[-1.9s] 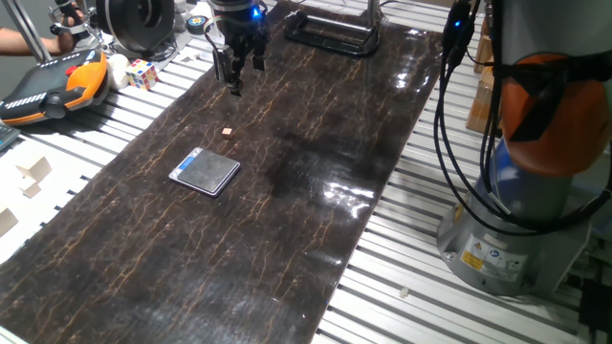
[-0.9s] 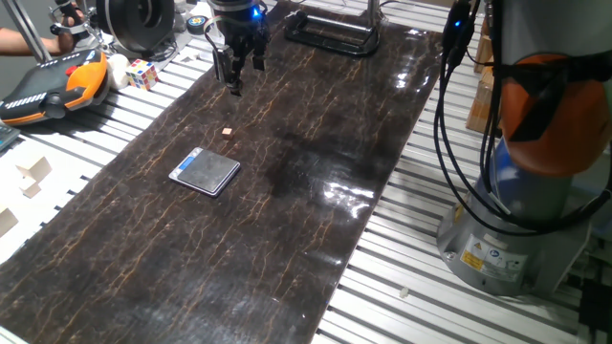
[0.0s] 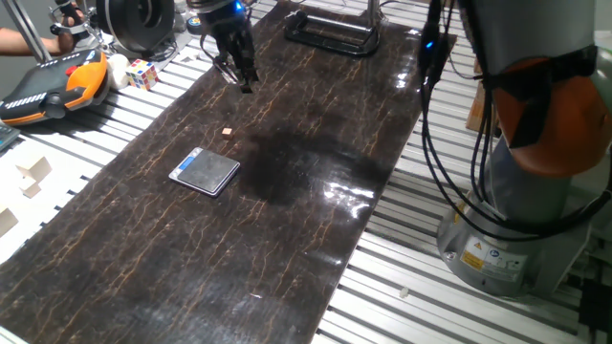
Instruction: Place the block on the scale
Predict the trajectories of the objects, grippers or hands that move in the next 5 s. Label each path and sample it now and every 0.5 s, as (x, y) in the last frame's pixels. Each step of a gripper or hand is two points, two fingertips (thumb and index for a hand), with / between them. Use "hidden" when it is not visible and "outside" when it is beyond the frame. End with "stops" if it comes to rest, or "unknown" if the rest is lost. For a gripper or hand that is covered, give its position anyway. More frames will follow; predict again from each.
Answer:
black robot gripper: (247, 92)/(252, 79) (251, 89)/(251, 79) (250, 89)/(252, 79) (250, 89)/(252, 78) (249, 89)/(252, 78) (239, 96)/(245, 84) (226, 105)/(235, 92) (220, 111)/(230, 98) (218, 118)/(228, 103) (216, 125)/(225, 108) (217, 131)/(225, 114)
human hand: (70, 21)/(80, 13) (70, 21)/(81, 13) (70, 21)/(81, 13) outside outside outside outside outside outside (35, 10)/(44, 3) (37, 13)/(46, 5)

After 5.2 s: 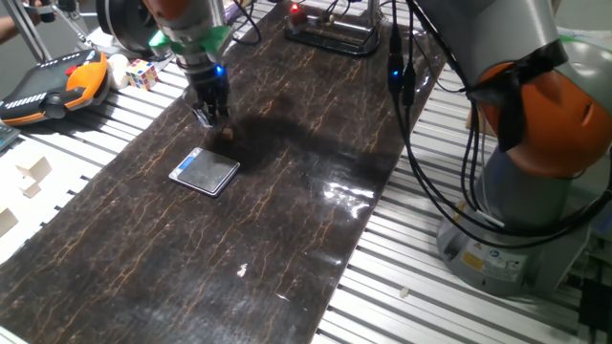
small wooden block: (228, 134) (228, 134) (228, 134) (228, 134) (227, 133) (221, 140) (213, 151) (210, 161) stops
black robot gripper: (217, 133)/(226, 117) (221, 139)/(229, 122) (225, 140)/(232, 126) (226, 139)/(232, 128) (225, 136)/(229, 130) (219, 142)/(224, 136) (210, 154)/(217, 147) (206, 163)/(214, 156) (206, 167)/(216, 158) (201, 165)/(217, 152) (206, 148)/(221, 135)
human hand: (37, 14)/(47, 6) (38, 18)/(44, 8) (39, 20)/(45, 10) (40, 21)/(47, 10) (37, 19)/(44, 9) (29, 14)/(36, 5) (24, 13)/(37, 6) (25, 16)/(44, 11) (26, 18)/(46, 13) (24, 13)/(43, 8) (22, 7)/(36, 2)

